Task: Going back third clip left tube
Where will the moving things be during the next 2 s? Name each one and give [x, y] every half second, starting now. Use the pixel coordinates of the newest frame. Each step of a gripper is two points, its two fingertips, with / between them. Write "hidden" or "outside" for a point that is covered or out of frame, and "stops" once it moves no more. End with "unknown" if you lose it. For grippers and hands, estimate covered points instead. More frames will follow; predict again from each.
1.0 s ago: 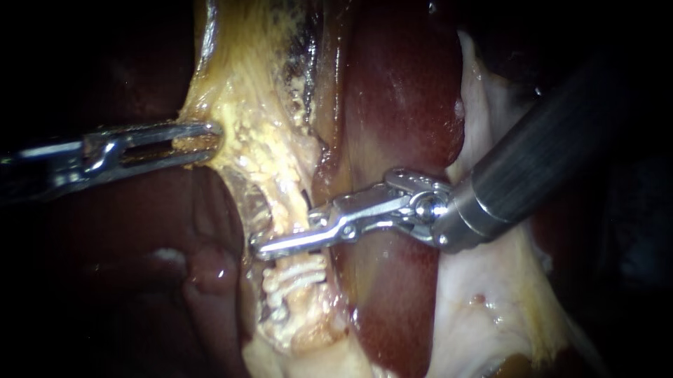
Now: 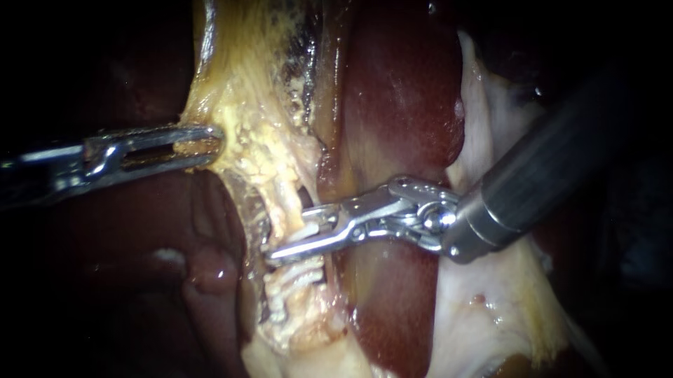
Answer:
white surgical clip: [298, 236] [307, 236] [319, 234] [281, 231] [281, 231]
pale yellow tissue tube: [290, 231] [296, 231] [305, 232] [283, 231] [283, 231]
right gripper: [267, 257]/[282, 220] [296, 267]/[294, 211] [318, 270]/[310, 204] [336, 275]/[323, 209] [384, 248]/[368, 176]

